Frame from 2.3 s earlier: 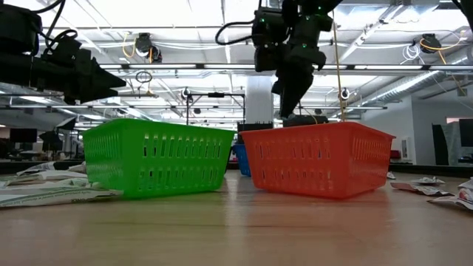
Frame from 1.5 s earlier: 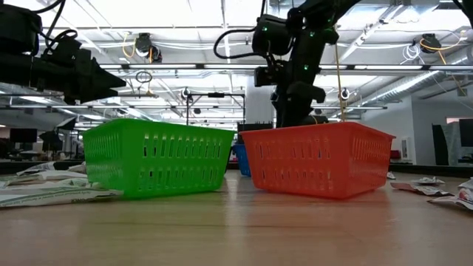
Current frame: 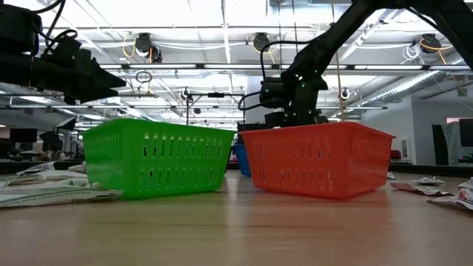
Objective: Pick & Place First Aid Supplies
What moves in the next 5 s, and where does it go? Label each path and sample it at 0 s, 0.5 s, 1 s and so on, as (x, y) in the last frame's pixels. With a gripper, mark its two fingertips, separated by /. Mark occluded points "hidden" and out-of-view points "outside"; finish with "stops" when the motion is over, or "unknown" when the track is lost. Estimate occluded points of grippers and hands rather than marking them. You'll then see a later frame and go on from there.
small white packet: hidden hidden hidden hidden (286, 114) (268, 126) hidden hidden hidden hidden hidden
robot's right gripper: (299, 172)/(288, 170) (294, 175)/(294, 175) (312, 164)/(312, 164) (307, 136)/(307, 136) (286, 115)/(286, 115) (274, 139)/(273, 139) (269, 139)/(266, 136) (257, 132)/(262, 131) (266, 135)/(271, 134) (267, 157)/(272, 156) (269, 169)/(273, 169)

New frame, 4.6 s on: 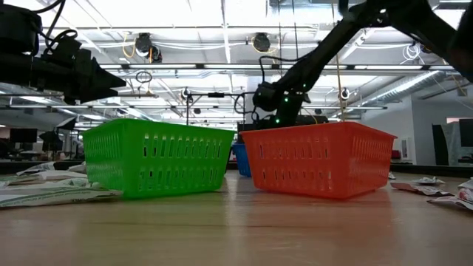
robot's right gripper: (268, 163)/(273, 163) (271, 170)/(272, 169) (270, 153)/(270, 153) (284, 130)/(284, 130) (282, 124)/(282, 124) (286, 135)/(286, 135) (293, 152)/(293, 151) (297, 133)/(289, 132) (338, 117)/(321, 117) (382, 138)/(361, 135) (394, 160)/(371, 157)

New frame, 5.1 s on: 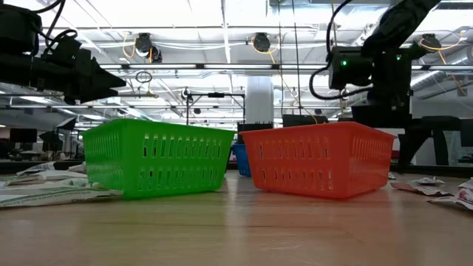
white printed first aid packet: (387, 176) (392, 171) (398, 163) (374, 131) (350, 99) (329, 115) (325, 143) (325, 171) (325, 183) stops
robot's right gripper: (396, 165)/(372, 161) (395, 173)/(387, 172) (399, 157)/(399, 157) (392, 128)/(392, 128) (348, 100)/(347, 100) (327, 117)/(327, 117) (325, 158)/(321, 158) (345, 125)/(318, 128) (380, 112)/(351, 116) (431, 133)/(399, 135) (446, 176)/(413, 174)

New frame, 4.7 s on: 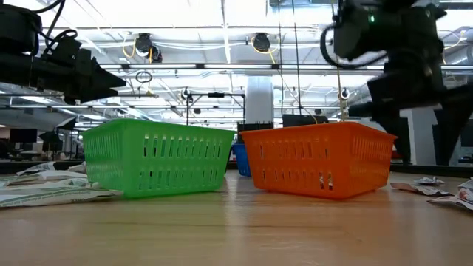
white printed first aid packet: (427, 181) (426, 180) (426, 178) (410, 121) (365, 90) (319, 59) (324, 117) hidden hidden (310, 179) (310, 179)
robot's right gripper: (438, 156)/(405, 155) (433, 177)/(416, 175) (423, 172)/(422, 172) (411, 119)/(411, 119) (374, 102)/(374, 102) (328, 74)/(328, 74) (334, 131)/(334, 131) (340, 146)/(336, 146) (319, 129)/(312, 134) (324, 113)/(329, 131) (312, 112)/(332, 125)

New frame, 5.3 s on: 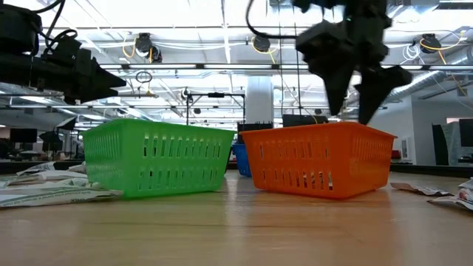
white and red first aid packet: hidden hidden hidden hidden hidden (464, 145) (423, 120) (361, 105) (325, 131) hidden hidden
robot's right gripper: (334, 113)/(359, 122) (420, 133)/(449, 131) outside outside outside outside (428, 115)/(428, 115) (359, 106)/(358, 106) (333, 144)/(333, 144) (336, 148)/(329, 153) (341, 110)/(321, 123)

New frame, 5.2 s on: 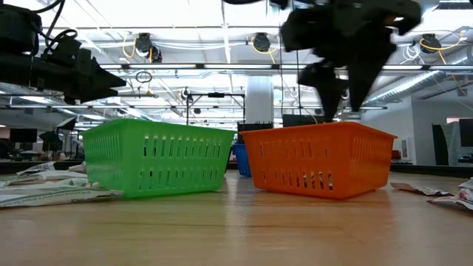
white printed first aid packet: (469, 185) (469, 185) (469, 185) (469, 185) hidden (459, 124) (381, 100) (333, 86) (324, 128) hidden hidden
robot's right gripper: (353, 110)/(331, 119) (444, 123)/(409, 130) outside/(448, 160) outside/(450, 170) outside (456, 118)/(456, 118) (380, 106)/(380, 106) (335, 93)/(335, 93) (327, 135)/(326, 135) (348, 109)/(322, 122) (402, 91)/(363, 109)

